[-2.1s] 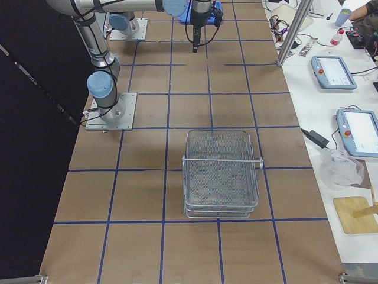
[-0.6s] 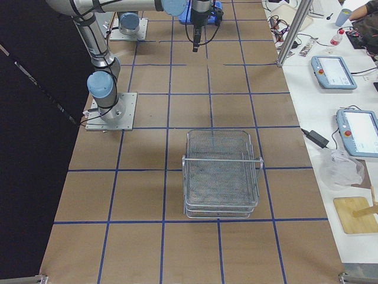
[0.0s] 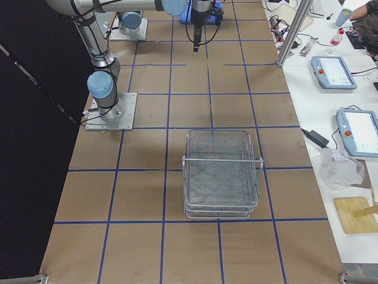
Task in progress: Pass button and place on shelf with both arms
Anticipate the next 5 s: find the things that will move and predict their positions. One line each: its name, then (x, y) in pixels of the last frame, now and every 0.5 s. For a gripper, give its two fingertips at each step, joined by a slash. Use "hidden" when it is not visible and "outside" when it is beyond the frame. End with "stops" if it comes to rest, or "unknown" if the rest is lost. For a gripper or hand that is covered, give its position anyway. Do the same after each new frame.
robot's left gripper: (203, 6)/(205, 12) (201, 12)/(203, 18) (200, 14)/(201, 18) (202, 13)/(202, 16) (214, 4)/(213, 6) (224, 3)/(219, 4) (228, 7)/(222, 8) (228, 11)/(220, 12) (223, 17)/(216, 18) stops
robot's right gripper: (196, 40)/(195, 51) (196, 40)/(195, 52) (196, 40)/(195, 52) (196, 40)/(196, 52) (198, 40)/(197, 52) (204, 44)/(198, 57) (205, 32)/(193, 44) (213, 19)/(197, 29) (223, 15)/(205, 23) (232, 17)/(214, 22) (236, 14)/(217, 18)

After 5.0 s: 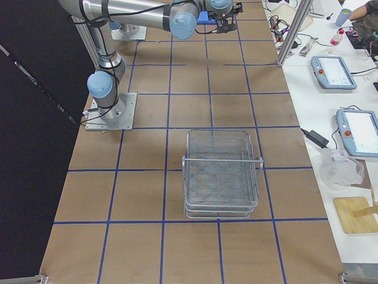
red push button: hidden hidden hidden hidden hidden hidden hidden hidden (224, 53) (222, 74) (220, 106)
robot's left gripper: (222, 19)/(215, 21) (222, 19)/(215, 21) (223, 19)/(215, 21) (223, 19)/(215, 21) (223, 19)/(215, 20) (224, 18)/(216, 20) (229, 14)/(212, 18) (232, 11)/(216, 16) (230, 0)/(216, 5) outside outside
robot's right gripper: (236, 14)/(217, 18) (235, 14)/(216, 18) (232, 16)/(214, 19) (230, 15)/(212, 18) (227, 15)/(215, 17) (225, 13)/(217, 14) (225, 12)/(217, 13) (227, 21)/(220, 23) (226, 39)/(220, 44) (224, 67)/(220, 73) (219, 100)/(217, 106)

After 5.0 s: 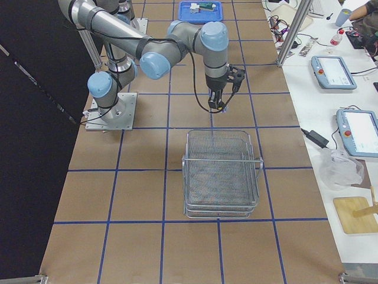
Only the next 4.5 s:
red push button: (220, 106) (221, 117) (222, 127) (223, 138) (218, 140) (214, 141) stops
robot's right gripper: (219, 100)/(217, 106) (225, 124)/(222, 130) (226, 132)/(224, 138) (224, 137)/(221, 143) (223, 133)/(217, 148) (215, 108)/(209, 124) (203, 70)/(200, 85) (195, 44)/(194, 56) (190, 40)/(189, 52) (193, 42)/(191, 54)

